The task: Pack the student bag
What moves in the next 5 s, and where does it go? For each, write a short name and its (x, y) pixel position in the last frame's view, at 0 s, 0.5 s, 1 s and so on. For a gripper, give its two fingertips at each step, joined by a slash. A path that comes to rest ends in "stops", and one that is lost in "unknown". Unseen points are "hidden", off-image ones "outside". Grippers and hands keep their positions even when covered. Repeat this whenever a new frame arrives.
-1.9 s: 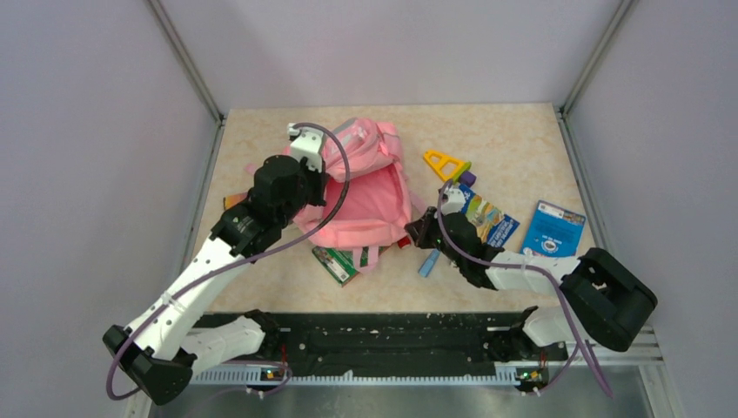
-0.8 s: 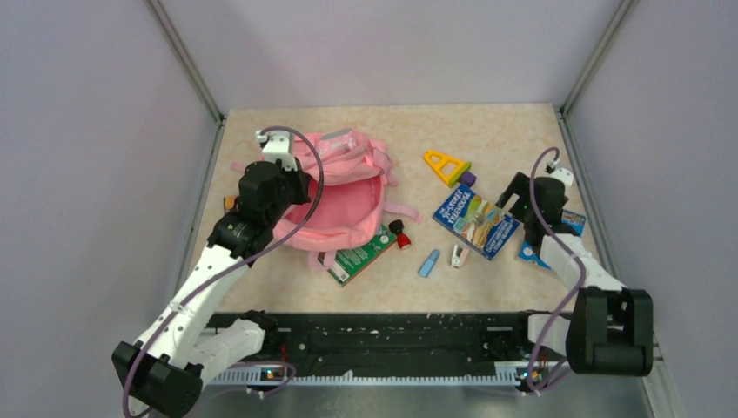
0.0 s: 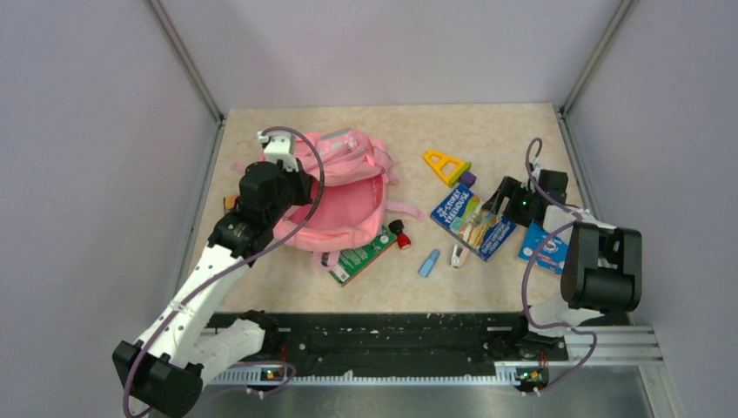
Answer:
91-Storey Treehouse book: (474, 222) (467, 225) (455, 226) (446, 226) (441, 226) (424, 225) (409, 223) (411, 218) (437, 227) (438, 238) (438, 239)
green book: (355, 248) (355, 248) (355, 248) (355, 248) (354, 248) (346, 248) (337, 247) stops
light blue highlighter: (429, 263) (428, 263) (421, 262) (415, 261) (413, 261) (401, 267) (396, 271) stops
small pink and white stapler: (459, 256) (451, 260) (440, 265) (432, 268) (429, 270) (421, 274) stops
red and black stamp: (400, 234) (400, 234) (400, 234) (400, 234) (400, 234) (394, 238) (385, 243) (383, 244) (390, 242) stops
robot's left gripper: (311, 176)/(311, 176) (314, 177)/(314, 177) (314, 178)/(314, 178) (315, 178)/(315, 178) (316, 178)/(316, 178) (322, 180)/(322, 180) (324, 180)/(324, 180) (324, 180)/(324, 180) (317, 168)/(343, 173) (349, 173)/(370, 185) (385, 228)/(406, 232)
robot's right gripper: (484, 208)/(503, 216) (480, 214)/(496, 220) (477, 221)/(484, 224) (467, 225)/(471, 227) (459, 227)/(471, 232) (440, 227)/(450, 230) (428, 223)/(432, 224) (425, 218)/(427, 219) (450, 186)/(453, 186) (459, 171)/(463, 171) (459, 224)/(484, 231)

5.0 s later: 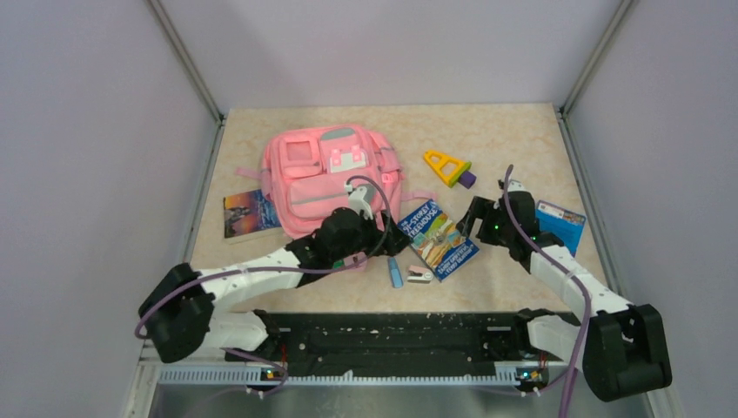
91-Storey Treehouse book: (438, 239) (438, 239) (438, 239) (440, 236) (445, 226) (450, 193) (430, 193) (412, 211) (408, 225) (409, 221) (426, 211)
robot's left gripper: (391, 237)/(412, 239) (410, 248)/(432, 245) (411, 251)/(435, 248) (412, 248)/(437, 248) (415, 239)/(440, 245) (398, 195)/(423, 205) (404, 206)/(421, 218) (408, 221)/(411, 225) (403, 235)/(405, 241) (398, 233)/(401, 239) (316, 197)/(344, 208)
robot's right gripper: (459, 226)/(484, 232) (447, 228)/(469, 231) (438, 233)/(456, 235) (438, 233)/(450, 235) (452, 228)/(456, 228) (465, 196)/(468, 195) (443, 196)/(444, 194) (429, 206)/(442, 190) (418, 224)/(420, 205) (416, 223)/(416, 219) (440, 201)/(443, 199)

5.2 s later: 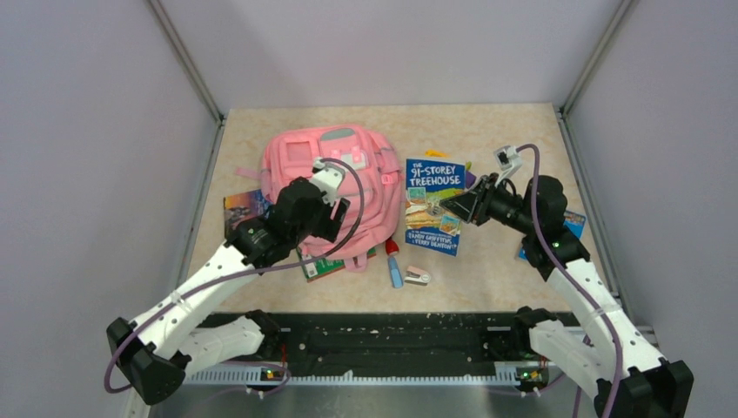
91-Storey Treehouse book: (435, 207) (436, 212) (434, 216) (433, 221) (429, 226) (415, 230) (402, 232) (396, 214) (382, 194) hidden hidden
red and black stamp: (391, 242) (391, 242) (391, 242) (391, 242) (392, 242) hidden hidden (405, 239) stops
robot's left gripper: (313, 206)/(339, 219) (317, 221)/(340, 237) (322, 229)/(335, 238) (329, 229)/(334, 232) (342, 220)/(342, 220) (343, 210)/(343, 210) stops
robot's right gripper: (442, 200)/(446, 199) (444, 206)/(447, 205) (442, 209)/(445, 208) (441, 212)/(444, 211) (439, 227)/(442, 227) (419, 227)/(421, 230) (411, 229)/(412, 232) (404, 207)/(404, 211) (380, 182)/(381, 186) (367, 172)/(370, 179) (373, 175)/(383, 191)

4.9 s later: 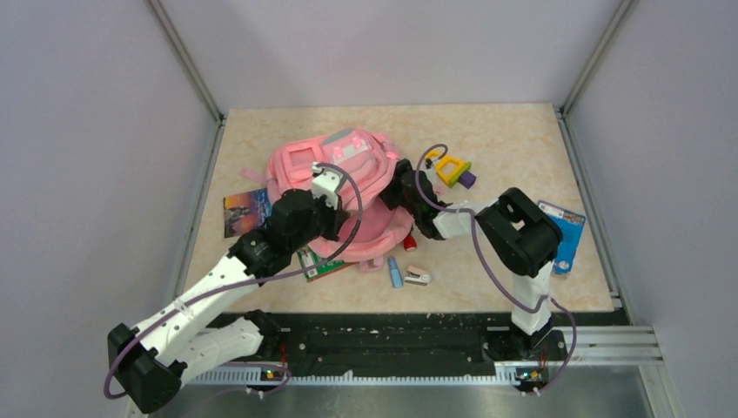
light blue book: (552, 236) (552, 236) (552, 236) (550, 235) (539, 226) (495, 202) (479, 200) (467, 206) (453, 215) stops
yellow triangular toy with purple end: (449, 167) (449, 167) (449, 167) (449, 167) (449, 167) (449, 167) (441, 165) (436, 163) stops
robot's left gripper: (348, 213)/(348, 213) (345, 212)/(345, 212) (343, 212)/(343, 212) (342, 213)/(342, 213) (343, 213)/(343, 213) (347, 213)/(362, 223) (358, 205)/(376, 215) (400, 199)/(416, 203) (423, 199)/(437, 201) (428, 214)/(440, 213) (424, 213)/(440, 211)
robot's right gripper: (367, 171)/(375, 186) (391, 189)/(401, 204) (457, 203)/(484, 218) (557, 217)/(579, 244) (550, 227)/(569, 252) (508, 209)/(520, 218) (499, 206)/(501, 206) (486, 213)/(486, 213) (472, 216)/(472, 217) stops

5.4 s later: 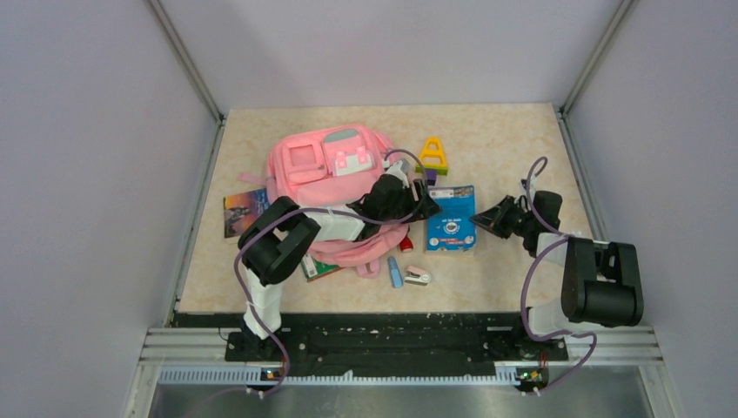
light blue book: (451, 218) (452, 219) (453, 219) (456, 219) (455, 218) (454, 202) (449, 207) (450, 207) (459, 201) (468, 194) (470, 198)
robot's left gripper: (425, 213)/(441, 209) (427, 213)/(444, 209) (424, 218)/(443, 214) (435, 228)/(452, 223) (440, 228)/(442, 227) (437, 207)/(441, 208) (425, 207)/(427, 210) (417, 212)/(419, 215) (373, 196)/(394, 211) (351, 222)/(375, 241) (361, 207)/(386, 228)
robot's right gripper: (471, 219)/(472, 219) (471, 221)/(472, 221) (474, 221)/(474, 222) (476, 221)/(476, 221) (474, 223)/(475, 224) (470, 195)/(485, 202) (453, 209)/(458, 198) (445, 212)/(444, 210) (449, 188)/(451, 186) (464, 197)/(468, 197) (469, 204)/(472, 203)

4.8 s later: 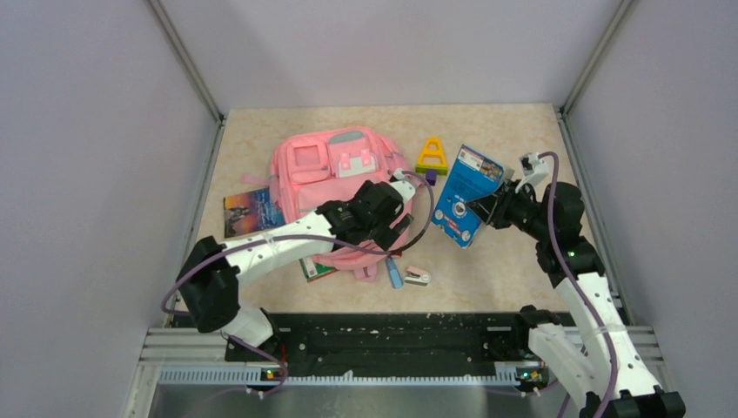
light blue book: (470, 196) (470, 200) (469, 203) (467, 204) (449, 215) (416, 231) (400, 235) (387, 237) (386, 227) (382, 217) (376, 204)
robot's left gripper: (362, 211)/(387, 233) (361, 209)/(386, 230) (364, 210)/(389, 231) (356, 202)/(377, 218) (363, 195)/(363, 195) (366, 187)/(366, 187) (370, 194)/(370, 194) stops
robot's right gripper: (468, 201)/(472, 201) (469, 207)/(472, 206) (468, 207)/(471, 207) (467, 208)/(471, 207) (452, 220)/(454, 221) (420, 233)/(421, 234) (399, 225)/(400, 227) (390, 236)/(391, 238) (384, 233)/(386, 235) (379, 213)/(381, 215) (366, 198)/(368, 200)

